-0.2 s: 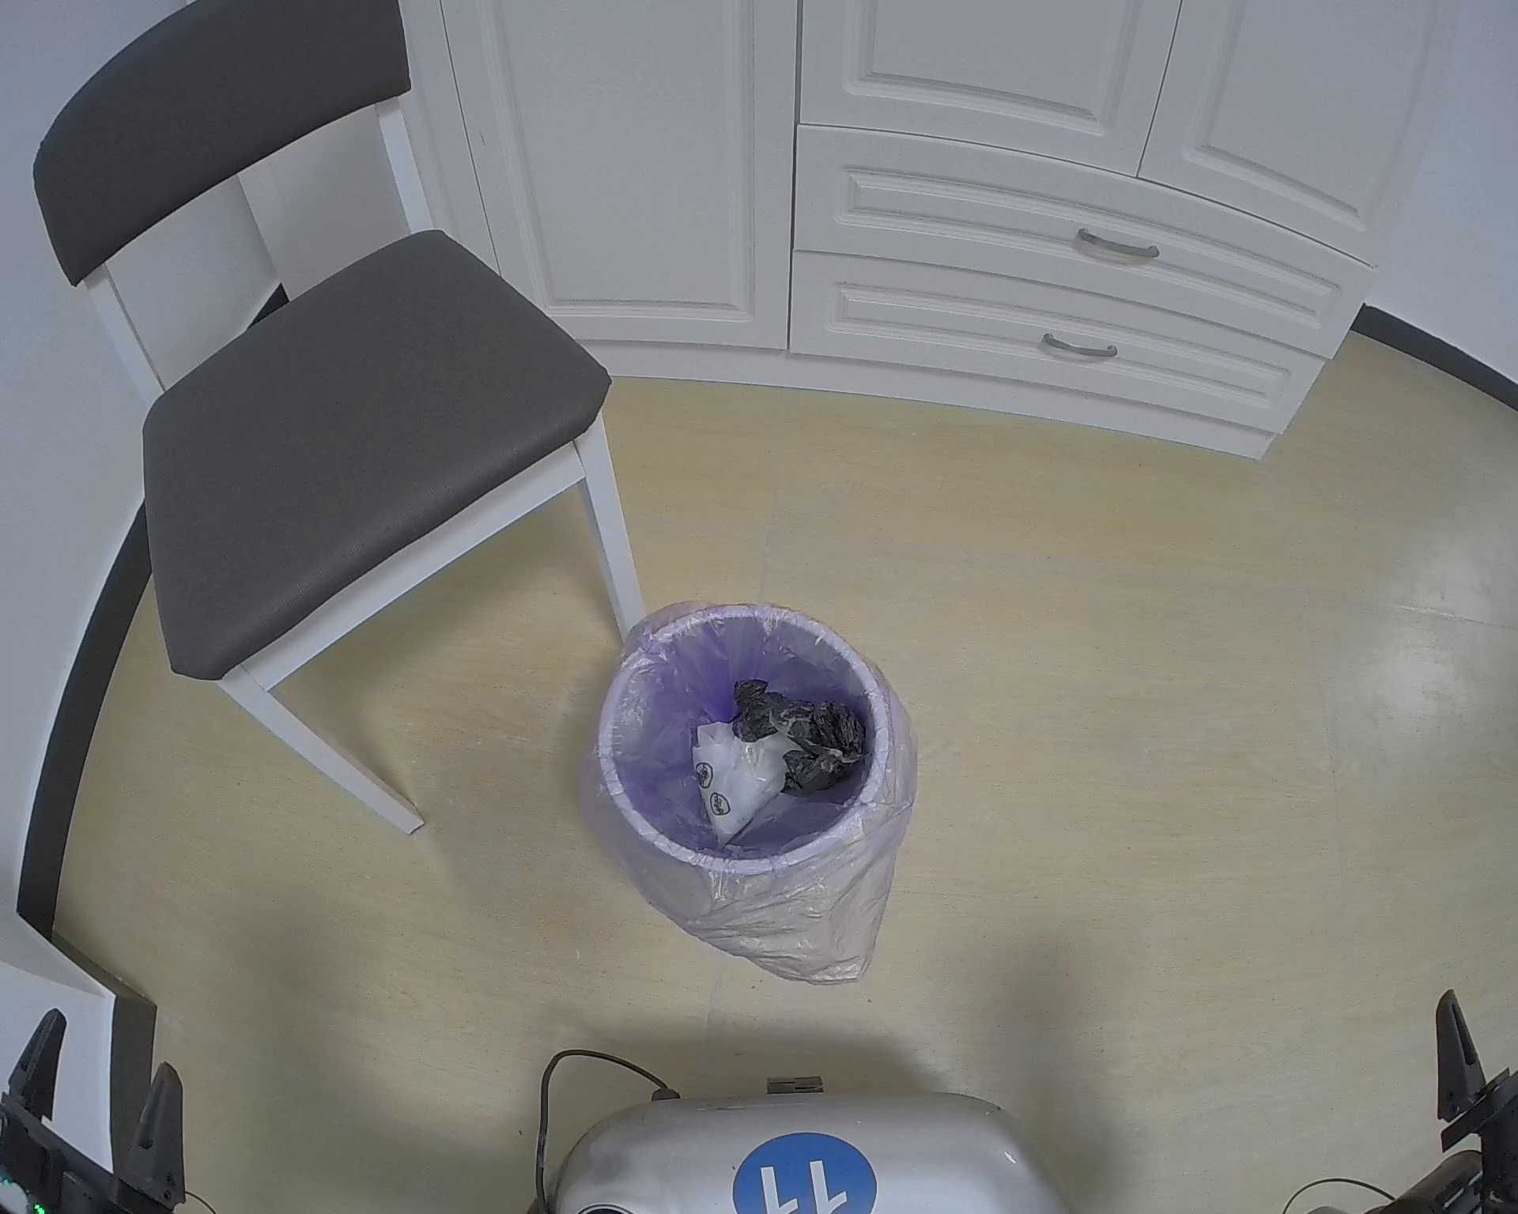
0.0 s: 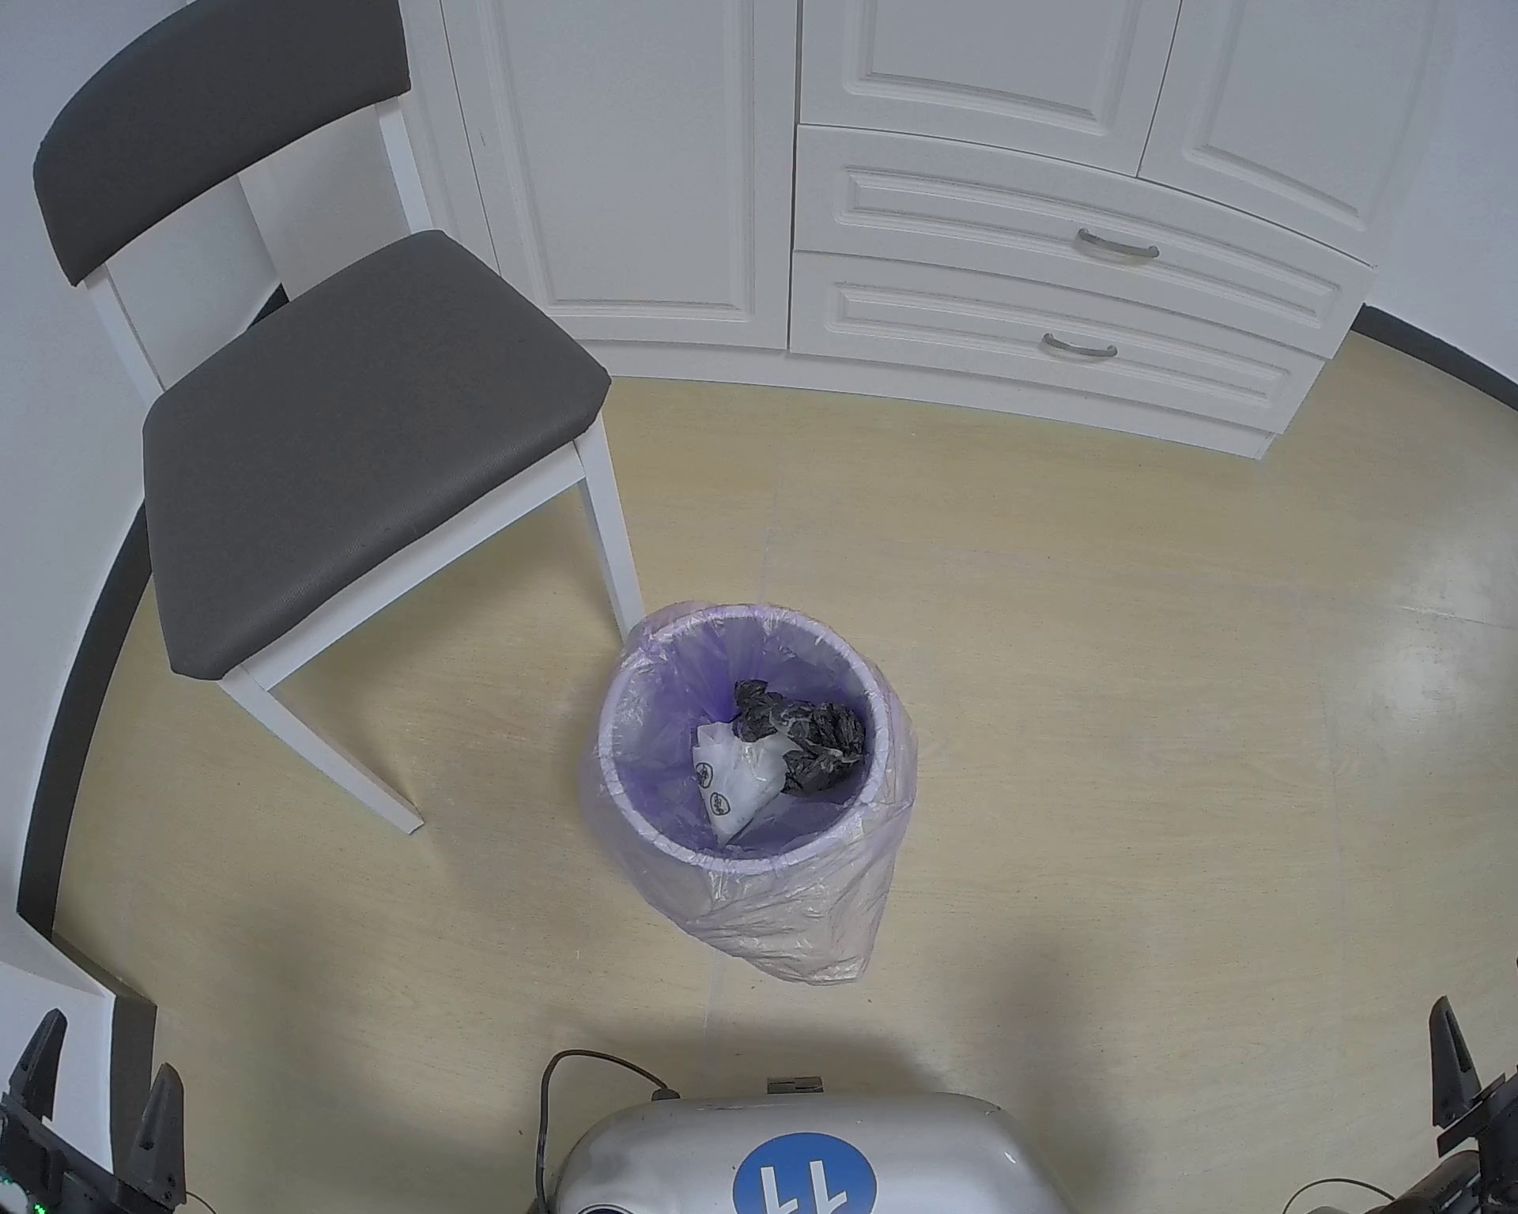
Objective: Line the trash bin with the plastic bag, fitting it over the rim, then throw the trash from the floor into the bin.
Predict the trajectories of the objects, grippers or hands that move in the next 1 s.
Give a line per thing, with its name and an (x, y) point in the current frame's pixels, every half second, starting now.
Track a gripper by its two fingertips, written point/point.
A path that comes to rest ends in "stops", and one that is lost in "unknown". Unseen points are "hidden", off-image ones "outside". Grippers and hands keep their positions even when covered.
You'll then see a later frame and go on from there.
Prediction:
robot's right gripper: (1442, 1002)/outside (1401, 1048)/(1486, 988) (1411, 1036)/(1493, 979)

